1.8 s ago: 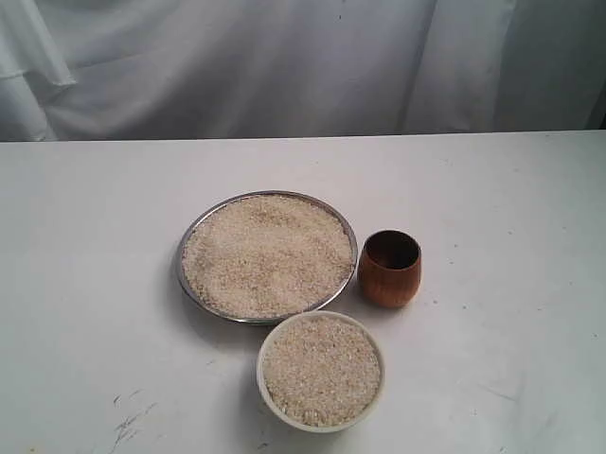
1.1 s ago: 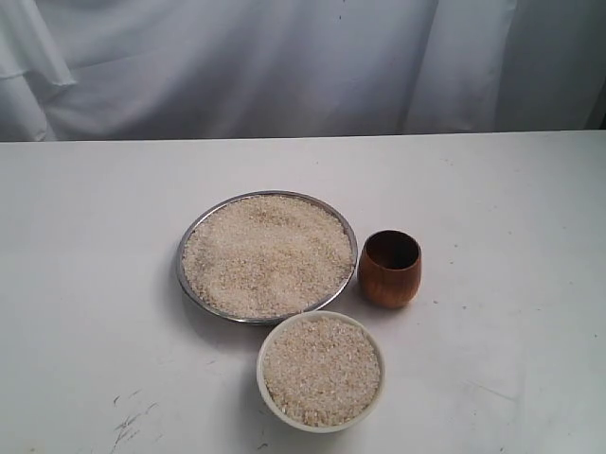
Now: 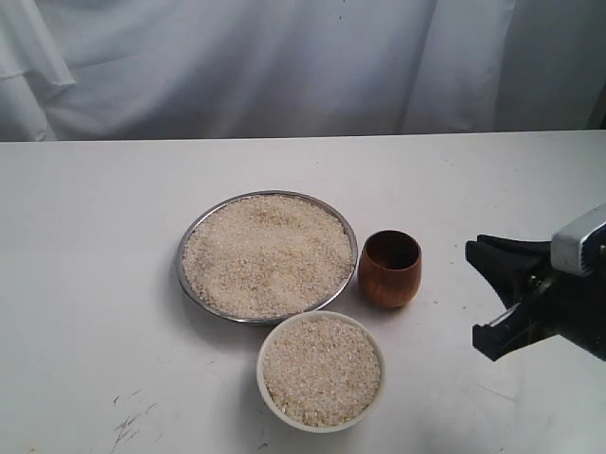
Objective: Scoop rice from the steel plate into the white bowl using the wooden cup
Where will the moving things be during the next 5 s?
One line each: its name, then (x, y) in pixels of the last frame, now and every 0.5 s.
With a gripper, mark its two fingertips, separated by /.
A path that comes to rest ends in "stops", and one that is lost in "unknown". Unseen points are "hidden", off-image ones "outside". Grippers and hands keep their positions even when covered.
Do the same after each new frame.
wooden cup: (390, 269) (390, 269) (390, 269) (390, 269) (390, 268) (394, 257) (407, 214) (420, 171) hidden hidden hidden
robot's right gripper: (476, 245)/(483, 241) (437, 276)/(516, 223) (398, 303)/(457, 255) (371, 291)/(421, 245) (361, 291)/(406, 248) (364, 288)/(397, 257) (362, 282)/(397, 255) (400, 201)/(447, 161) (376, 152)/(391, 83) (306, 198)/(277, 146) (310, 223)/(272, 184)

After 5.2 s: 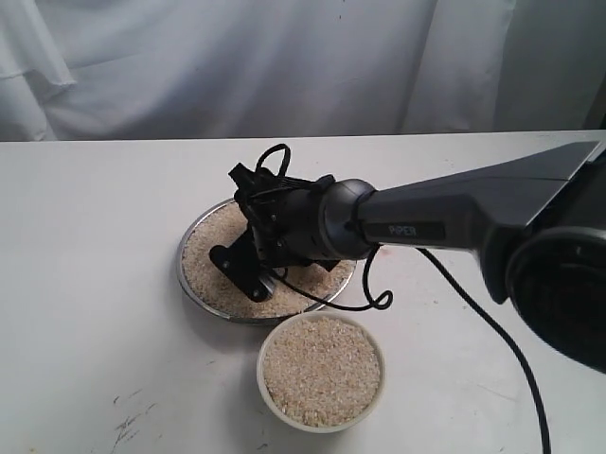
wooden cup: hidden hidden hidden (256, 241) (251, 227) hidden hidden (339, 236) hidden (344, 271) (342, 271)
robot's right gripper: (303, 237)/(263, 199) (296, 268)/(260, 225) (291, 275)/(271, 223) (269, 280)/(267, 229) (277, 253)/(276, 203) (258, 224)/(228, 175) (260, 244)/(249, 192) (352, 241)/(324, 180) (363, 305)/(311, 256) (360, 291)/(301, 253) (361, 287)/(301, 248)

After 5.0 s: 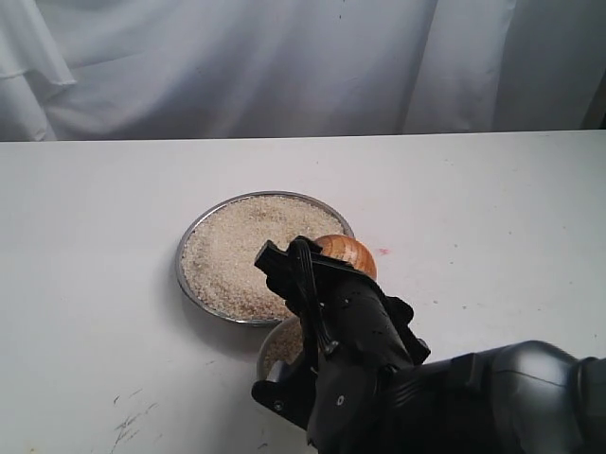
wooden cup: (342, 271) (342, 270) (346, 265) (350, 270) (348, 274) (322, 290) (314, 290) (312, 280) (316, 253) (293, 168) (256, 182)
robot's right gripper: (361, 287)/(301, 248) (361, 286)/(301, 247) (366, 278)/(305, 241) (370, 287)/(308, 251) (368, 285)/(302, 254) (347, 299)/(276, 275) (344, 292)/(269, 272) (337, 281)/(261, 260) (349, 297)/(292, 249) (299, 174)/(274, 111) (275, 188)/(239, 144)

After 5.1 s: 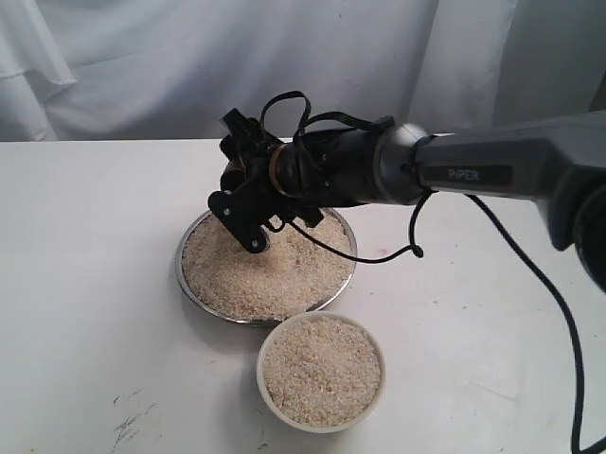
wooden cup: (248, 184) (240, 197) (235, 194) (241, 214) (247, 224) (256, 233) (260, 238) (261, 241) (262, 243) (262, 248) (252, 223)
robot's right gripper: (269, 192)/(232, 150) (263, 199)/(220, 169) (255, 202)/(211, 174) (262, 227)/(221, 195) (269, 240)/(232, 202) (279, 249)/(244, 209) (283, 266)/(247, 225) (284, 279)/(251, 236) (286, 285)/(255, 241) (281, 288)/(258, 243) (265, 258)/(247, 211)

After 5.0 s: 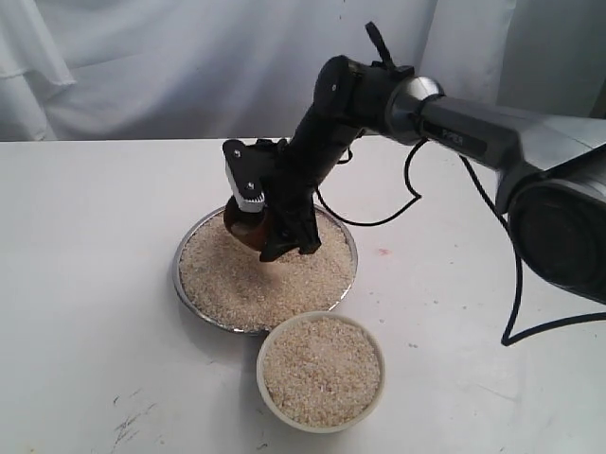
wooden cup: (252, 223) (262, 131) (275, 193) (319, 232) (318, 264) (301, 289) (304, 251) (305, 245) (308, 251) (309, 253) (314, 239)
robot's right gripper: (265, 258)/(247, 211) (281, 175)/(259, 119) (303, 240)/(276, 184) (361, 276)/(322, 214) (337, 285)/(292, 232) (310, 260)/(264, 227) (314, 245)/(272, 216) (308, 235)/(267, 207) (308, 244)/(272, 219) (310, 247)/(274, 223) (316, 230)/(282, 205)

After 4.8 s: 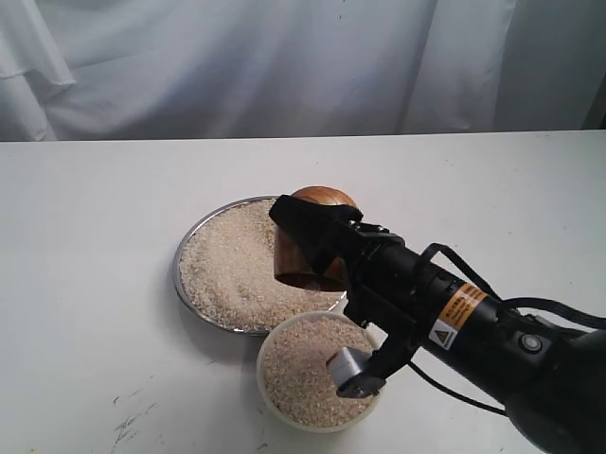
wooden cup: (313, 238) (316, 240) (308, 196) (277, 183) (246, 208) (232, 213) (225, 216) (233, 228) (244, 236) (250, 245) (251, 247)
robot's right gripper: (317, 229)/(283, 202) (317, 231)/(283, 206) (329, 201)/(329, 136) (290, 188)/(265, 127) (278, 224)/(233, 191) (256, 221)/(212, 189) (247, 225)/(206, 190) (255, 249)/(214, 214) (265, 268)/(228, 228) (270, 282)/(238, 238) (268, 271)/(239, 226)

